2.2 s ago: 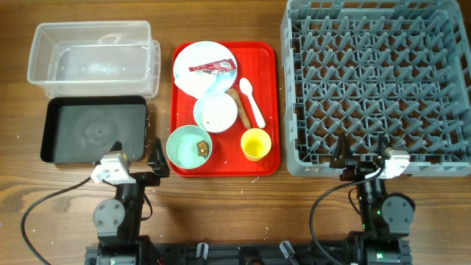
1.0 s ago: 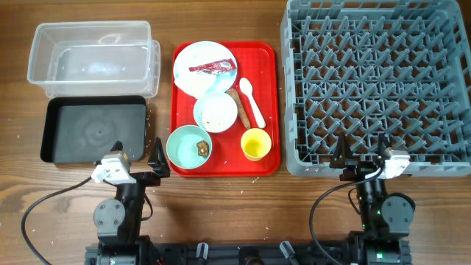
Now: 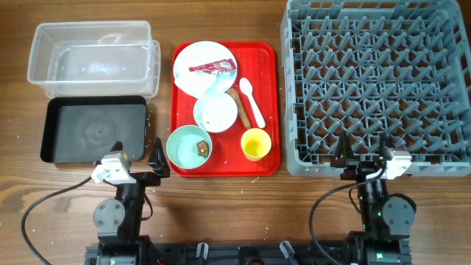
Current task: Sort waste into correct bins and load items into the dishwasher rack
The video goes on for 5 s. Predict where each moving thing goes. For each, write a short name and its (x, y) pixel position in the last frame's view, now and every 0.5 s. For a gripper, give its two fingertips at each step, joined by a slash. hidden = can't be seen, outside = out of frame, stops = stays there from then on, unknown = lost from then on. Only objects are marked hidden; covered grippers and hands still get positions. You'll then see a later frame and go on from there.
red wrapper: (213, 67) (213, 67) (213, 67) (213, 67) (210, 64) (205, 59) hidden (98, 63) stops
white napkin: (197, 76) (197, 76) (197, 76) (197, 76) (198, 78) (199, 81) (118, 53) (102, 73) stops
light blue bowl: (216, 112) (216, 112) (216, 112) (216, 112) (216, 112) (216, 112) (216, 112) (216, 112) (216, 112) (193, 108) (151, 108)
brown carrot: (239, 108) (239, 108) (239, 108) (239, 108) (239, 108) (239, 108) (239, 108) (239, 108) (239, 108) (244, 107) (251, 105)
white rice: (216, 116) (216, 116) (216, 116) (216, 116) (216, 116) (216, 116) (216, 116) (216, 116) (216, 116) (193, 112) (149, 114)
robot's left gripper: (121, 142)/(157, 138) (121, 139)/(158, 137) (120, 84)/(160, 81) (193, 49)/(225, 60) (188, 61)/(216, 73) (202, 66)/(202, 66) (105, 28)/(110, 27) (125, 58)/(162, 53) (229, 107)/(245, 115) (236, 115)/(236, 115) (163, 99)/(163, 99)
robot's right gripper: (343, 132)/(381, 133) (331, 133)/(371, 124) (325, 85)/(363, 73) (325, 82)/(361, 75) (324, 82)/(360, 75) (323, 83)/(359, 76) (323, 83)/(359, 76) (323, 82)/(359, 76) (323, 86)/(358, 80) stops

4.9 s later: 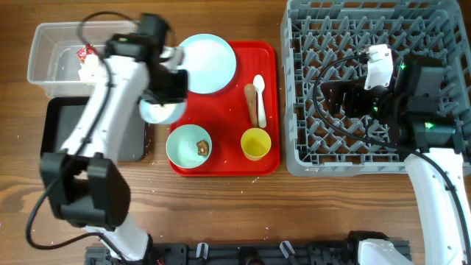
light blue bowl: (163, 104) (103, 123) (77, 106) (72, 107) (136, 86) (219, 108) stops
green bowl: (189, 146) (189, 146) (189, 146) (189, 146) (189, 146) (189, 146) (189, 146) (185, 143) (153, 126) (111, 111) (120, 113)
brown food scrap: (202, 149) (202, 149) (202, 149) (202, 149) (202, 149) (202, 149) (202, 149) hidden hidden hidden (85, 148)
white rice: (162, 107) (97, 138) (88, 140) stops
robot's left gripper: (185, 100)/(185, 100) (103, 111)/(103, 110) (64, 97)/(64, 97) (62, 97)/(62, 97) (120, 80)/(120, 80) (233, 112)/(233, 112) (211, 128)/(231, 129) (214, 151)/(219, 151) (160, 113)/(160, 113) (75, 101)/(75, 101) (131, 95)/(131, 95)

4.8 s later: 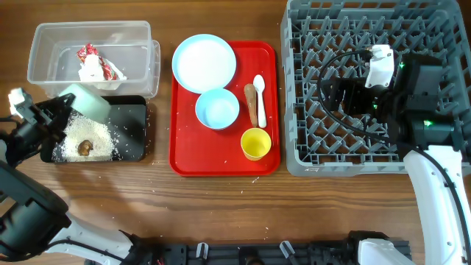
green bowl: (85, 102) (172, 130) (192, 144) stops
yellow cup: (255, 144) (255, 144) (255, 144) (255, 144) (253, 142) (243, 110) (232, 78) (235, 74) (241, 77) (267, 74) (315, 92)
robot's left gripper: (76, 95)/(76, 95) (200, 126)/(200, 126) (207, 145)/(228, 147) (230, 133)/(252, 141) (243, 138)/(246, 139) (239, 130)/(239, 130) (219, 74)/(219, 74) (230, 79)/(230, 79) (232, 81)/(232, 81) (232, 81)/(233, 80) (201, 96)/(203, 96)
robot's right gripper: (322, 84)/(357, 82) (322, 84)/(357, 82) (322, 85)/(357, 83) (322, 85)/(357, 83) (322, 86)/(356, 84) (321, 81)/(354, 82) (264, 77)/(276, 53) (252, 93)/(252, 65) (248, 90)/(248, 72) (277, 76)/(279, 64) (321, 88)/(339, 93)

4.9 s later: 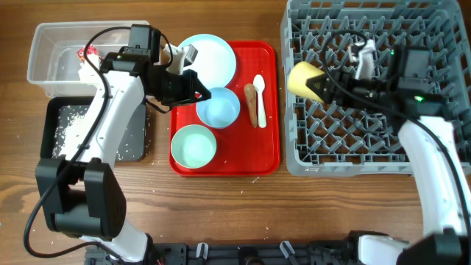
light blue bowl: (217, 108) (217, 108) (217, 108) (217, 108) (217, 108) (217, 108) (254, 63) (329, 16) (333, 12) (314, 34) (306, 44)
yellow cup: (307, 81) (350, 135) (343, 144) (339, 149) (339, 149) (339, 149) (339, 149) (339, 149) (339, 149) hidden (339, 149)
robot's left gripper: (208, 96)/(210, 95) (184, 97)/(186, 96) (181, 97)/(186, 96) (173, 95)/(189, 94) (127, 82)/(163, 74) stops
robot's right gripper: (309, 83)/(324, 86) (342, 129)/(367, 135) (331, 128)/(363, 136) (294, 71)/(323, 73) (224, 106)/(243, 107) (232, 114)/(237, 115) (263, 80)/(264, 80) outside (342, 12)/(342, 12) (308, 32)/(330, 24) (263, 47)/(293, 31)

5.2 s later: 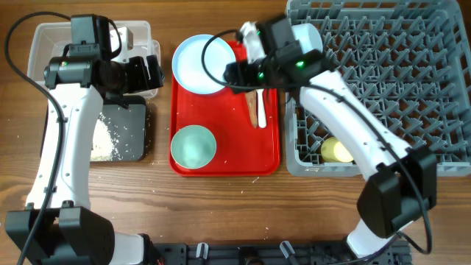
light blue plate: (204, 64) (204, 64) (204, 64) (204, 64) (204, 64) (204, 64) (204, 64) (204, 64) (202, 68) (200, 74) (219, 72)
green bowl: (193, 146) (197, 144) (282, 56) (339, 64) hidden hidden hidden hidden (311, 89) stops
robot's right gripper: (222, 82)/(246, 75) (213, 139)/(217, 139) (304, 65)/(304, 65) (350, 59)/(350, 59) (343, 66)/(343, 66) (304, 89)/(330, 67) (231, 58)/(269, 42) (212, 56)/(243, 46) (217, 78)/(235, 78) (226, 80)/(229, 81) (245, 43)/(245, 43)

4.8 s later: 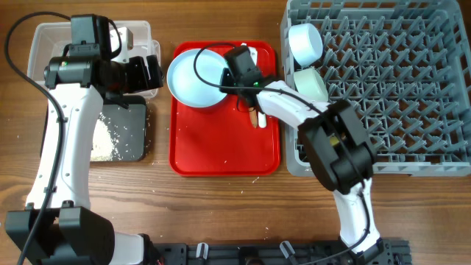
light blue plate: (199, 78) (250, 64) (302, 50) (353, 35) (352, 39) (351, 42) stops
brown carrot: (251, 105) (251, 105) (251, 105) (251, 105) (251, 105) (251, 105) (251, 105) (251, 105) (239, 107) (180, 120) (121, 133)
robot's left gripper: (126, 82)/(162, 75) (126, 82)/(162, 75) (126, 82)/(162, 75) (126, 82)/(162, 75) (126, 82)/(162, 75) (126, 82)/(162, 75) (166, 66)/(199, 64) (235, 95)/(262, 98) (240, 98)/(253, 100) (221, 96)/(225, 97) (74, 118)/(78, 114)
robot's right gripper: (230, 77)/(231, 77) outside (394, 13)/(395, 13) (347, 23)/(382, 3) (257, 39)/(286, 29) (247, 79)/(271, 79) (315, 46)/(349, 54) (356, 51)/(393, 68) (357, 57)/(394, 73) (337, 47)/(373, 60) (237, 60)/(267, 58)

